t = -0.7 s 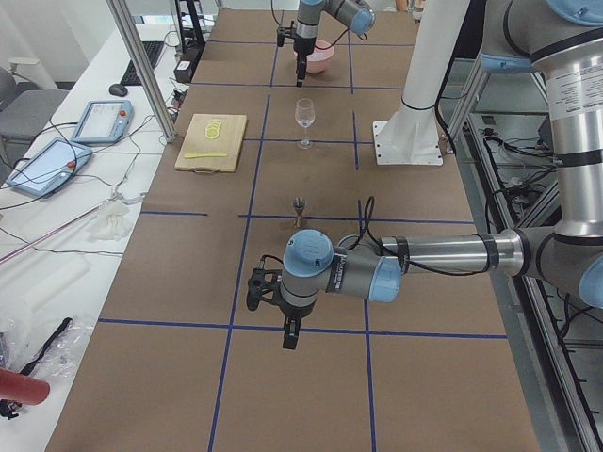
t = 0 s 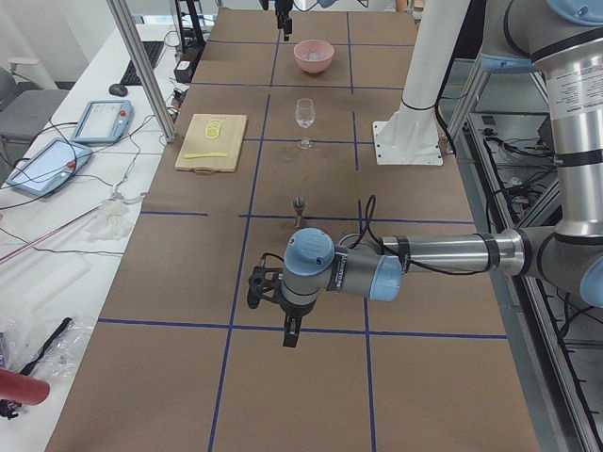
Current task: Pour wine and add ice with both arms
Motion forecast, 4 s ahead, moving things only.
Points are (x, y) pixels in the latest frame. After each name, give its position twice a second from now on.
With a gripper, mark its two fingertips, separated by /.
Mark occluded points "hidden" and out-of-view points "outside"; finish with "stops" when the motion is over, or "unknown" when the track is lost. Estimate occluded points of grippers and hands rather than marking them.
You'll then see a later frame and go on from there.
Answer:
robot's right gripper: (284, 37)/(278, 26) (293, 8)/outside (309, 4)/outside stops

